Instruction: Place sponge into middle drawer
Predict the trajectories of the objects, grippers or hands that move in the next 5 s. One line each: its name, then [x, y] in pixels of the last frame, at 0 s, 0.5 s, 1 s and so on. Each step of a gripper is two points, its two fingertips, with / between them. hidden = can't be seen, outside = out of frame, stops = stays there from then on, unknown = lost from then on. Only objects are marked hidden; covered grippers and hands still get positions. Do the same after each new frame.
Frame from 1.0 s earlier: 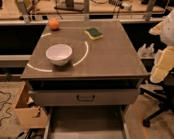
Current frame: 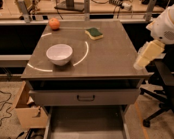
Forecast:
green and yellow sponge: [94, 34] [94, 34] [94, 34] [94, 34] [94, 34] [94, 34] [94, 34] [94, 34] [94, 34] [93, 33] [90, 33]
robot gripper: [137, 67]/[138, 61] [121, 54]/[122, 49] [108, 43]/[110, 39] [105, 36]/[107, 32] [104, 33]/[106, 30] [101, 36]/[103, 32] [95, 38]/[97, 33] [90, 40]/[93, 33] [86, 41]/[90, 33] [84, 41]/[88, 32] [83, 39]/[88, 32]

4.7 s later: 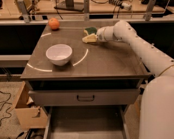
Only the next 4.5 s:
green and yellow sponge: [92, 33] [89, 33] [87, 33] [87, 33] [87, 33] [87, 33] [88, 28] [89, 22] [92, 18] [94, 16]
robot gripper: [83, 40]/[88, 32] [83, 39]/[87, 32] [83, 38]/[87, 32] [84, 38]/[87, 32] [84, 38]/[86, 32] [84, 38]/[86, 32] [85, 34]/[87, 28] [87, 28]/[89, 22] [89, 25]/[91, 19] [91, 23]/[92, 17]

